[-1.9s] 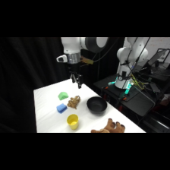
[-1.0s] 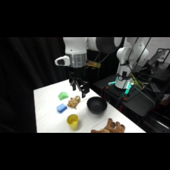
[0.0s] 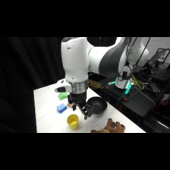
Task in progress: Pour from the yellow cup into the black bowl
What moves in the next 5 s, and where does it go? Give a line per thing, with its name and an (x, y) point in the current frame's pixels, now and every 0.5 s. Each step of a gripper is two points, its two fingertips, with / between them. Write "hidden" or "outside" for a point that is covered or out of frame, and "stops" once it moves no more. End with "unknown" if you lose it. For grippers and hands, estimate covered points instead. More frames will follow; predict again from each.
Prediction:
yellow cup: (73, 122) (73, 122) (73, 122) (73, 122) (73, 121) (73, 121) (73, 121) (73, 121) (71, 124) (69, 122) (65, 110)
gripper: (74, 110)/(86, 118) (77, 118)/(88, 126) (76, 123)/(88, 131) (75, 123)/(87, 131) (73, 122)/(84, 129) (71, 118)/(81, 125) (73, 118)/(82, 125) (74, 121)/(82, 127) (75, 125)/(75, 126) (73, 124)/(74, 124) (68, 111)/(68, 111)

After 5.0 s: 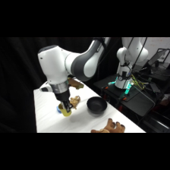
yellow cup: (65, 110) (75, 99) (88, 96) (99, 100) (107, 94) (109, 90) (101, 95) (90, 100) (80, 107) (69, 116) (64, 119)
gripper: (68, 111)/(68, 111) (77, 100)/(78, 100) (91, 96)/(91, 97) (103, 100)/(103, 100) (110, 91)/(111, 91) (112, 85)/(113, 85) (104, 92)/(104, 92) (93, 99)/(94, 99) (84, 107)/(85, 107) (71, 120)/(71, 121) (67, 122)/(67, 123)

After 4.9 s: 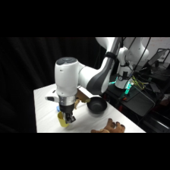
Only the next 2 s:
yellow cup: (64, 119) (68, 119) (71, 117) (72, 116) (72, 115)
gripper: (67, 122)/(67, 123) (70, 121)/(70, 122) (73, 120)/(73, 121) (73, 118)/(74, 118) (71, 113)/(76, 121)

